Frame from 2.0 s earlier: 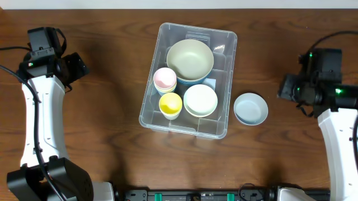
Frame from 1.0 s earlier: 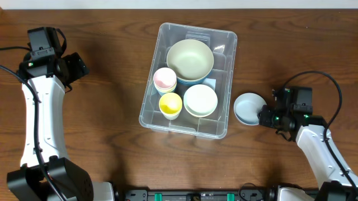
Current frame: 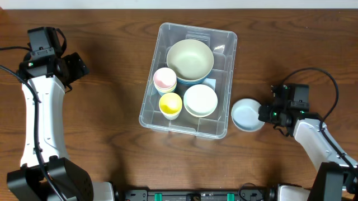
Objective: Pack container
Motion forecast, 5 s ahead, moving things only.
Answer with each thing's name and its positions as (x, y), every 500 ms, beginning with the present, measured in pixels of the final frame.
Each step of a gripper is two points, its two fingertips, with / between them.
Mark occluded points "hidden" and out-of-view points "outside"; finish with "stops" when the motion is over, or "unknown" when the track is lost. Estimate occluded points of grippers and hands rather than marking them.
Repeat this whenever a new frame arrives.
small light blue bowl: (248, 115) (248, 107) (257, 80) (228, 75) (204, 91) (201, 98) stops
robot's right gripper: (259, 110)/(262, 111) (261, 107)/(261, 107) (269, 87)/(269, 87) (248, 63)/(248, 63) (216, 83)/(221, 81) (226, 72)/(239, 70) (222, 77)/(222, 77) (214, 87)/(214, 87) (213, 92)/(213, 92) (217, 93)/(217, 93) (214, 66)/(217, 64)

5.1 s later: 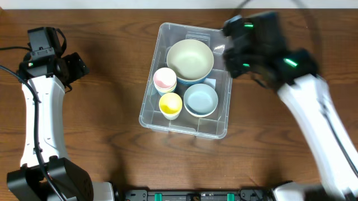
robot's right gripper: (222, 57)/(227, 55) (281, 108)/(328, 91) (302, 126)/(354, 115) (297, 141)/(345, 130) (281, 154)/(322, 137) (301, 149)/(352, 139) (290, 120)/(335, 117) (281, 104)/(321, 103) (274, 105)/(311, 104) (267, 107)/(301, 106) (263, 112)/(294, 111)

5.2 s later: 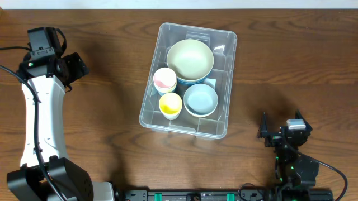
robot's left gripper: (50, 83)/(77, 69) (50, 83)/(77, 69) (50, 83)/(77, 69) (50, 83)/(77, 69) (50, 82)/(78, 67) (18, 99)/(53, 76) (43, 122)/(73, 104) (65, 114)/(93, 102) (79, 114)/(106, 105) (85, 118)/(112, 110) (85, 118)/(112, 110)

